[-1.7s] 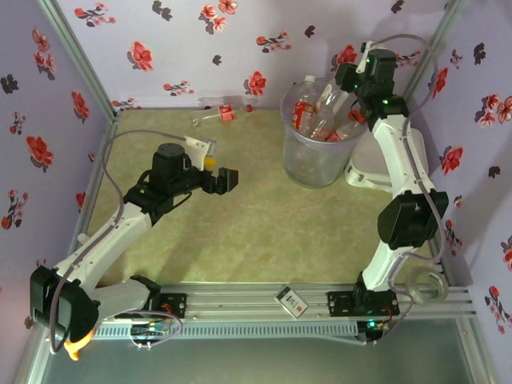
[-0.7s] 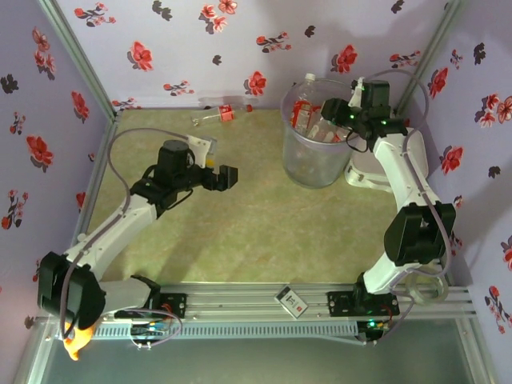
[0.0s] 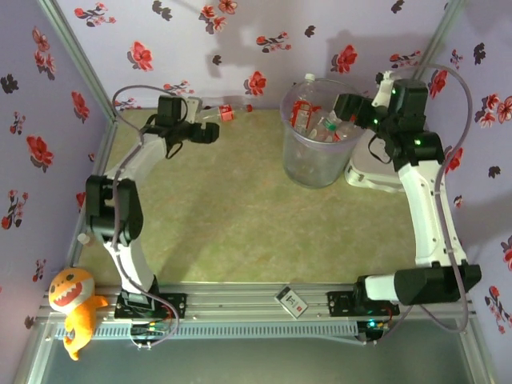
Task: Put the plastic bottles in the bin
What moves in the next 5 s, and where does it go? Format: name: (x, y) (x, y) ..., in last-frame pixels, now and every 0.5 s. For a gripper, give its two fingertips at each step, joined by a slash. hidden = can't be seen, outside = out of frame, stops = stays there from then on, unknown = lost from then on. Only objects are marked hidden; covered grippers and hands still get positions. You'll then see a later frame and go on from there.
clear cola bottle with red cap: (222, 114) (222, 114) (223, 118) (228, 124) (236, 127) (241, 129) (242, 132) (242, 135) (246, 137) (250, 139) (250, 140)
robot's left gripper: (190, 127)/(215, 130) (191, 107)/(213, 109) (193, 117)/(215, 116) (206, 124)/(228, 130) (212, 123)/(233, 131) (217, 137)/(236, 144) (223, 144)/(235, 149) (220, 153)/(233, 158) (221, 170)/(235, 174) (236, 165)/(249, 170) (236, 166)/(249, 170)
robot's right gripper: (341, 101)/(367, 107) (349, 138)/(376, 144) (350, 142)/(377, 148) (351, 143)/(379, 149) (355, 147)/(383, 153) (357, 150)/(386, 155) (359, 155)/(389, 161) (361, 161)/(391, 167) (335, 150)/(360, 155) (260, 124)/(285, 124) (247, 117)/(268, 119)

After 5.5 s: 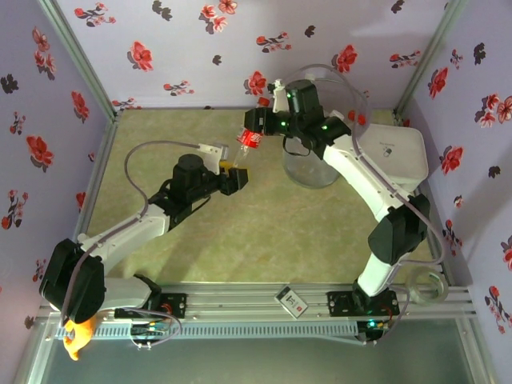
clear cola bottle with red cap: (249, 140) (255, 121) (325, 76) (359, 80) (347, 92) (339, 94) (338, 99) stops
robot's left gripper: (236, 166)/(248, 170) (229, 157)/(251, 165) (224, 164)/(247, 172) (226, 167)/(249, 174) (228, 166)/(250, 173) (229, 166)/(250, 171) (231, 168)/(252, 174) (232, 169)/(253, 174) (232, 169)/(253, 174) (230, 170)/(252, 175) (208, 163)/(234, 169)
robot's right gripper: (245, 120)/(257, 120) (252, 97)/(264, 98) (359, 41)/(372, 49) (381, 61)/(391, 71) (362, 73)/(372, 82) (356, 75)/(367, 86) (348, 91)/(366, 103) (355, 92)/(369, 101) (352, 91)/(363, 98) (348, 88)/(366, 97) (361, 100)/(392, 109)

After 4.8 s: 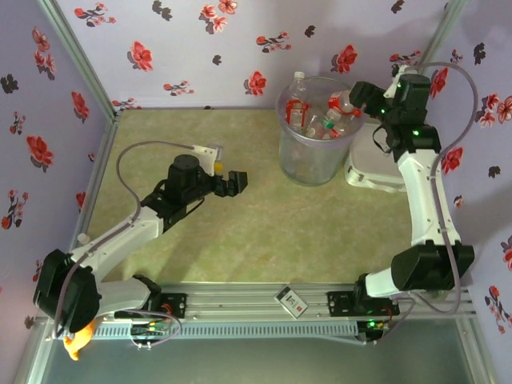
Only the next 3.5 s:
robot's left gripper: (222, 166)/(246, 172) (168, 163)/(199, 164) (128, 196)/(159, 191) (131, 191)/(161, 187) (136, 182)/(165, 179) (137, 179)/(165, 176) stops
robot's right gripper: (358, 89)/(382, 100) (360, 140)/(393, 146) (344, 190)/(373, 195) (344, 192)/(373, 197) (345, 183)/(374, 188) (341, 183)/(369, 187) (346, 174)/(373, 180) (346, 176)/(373, 181)

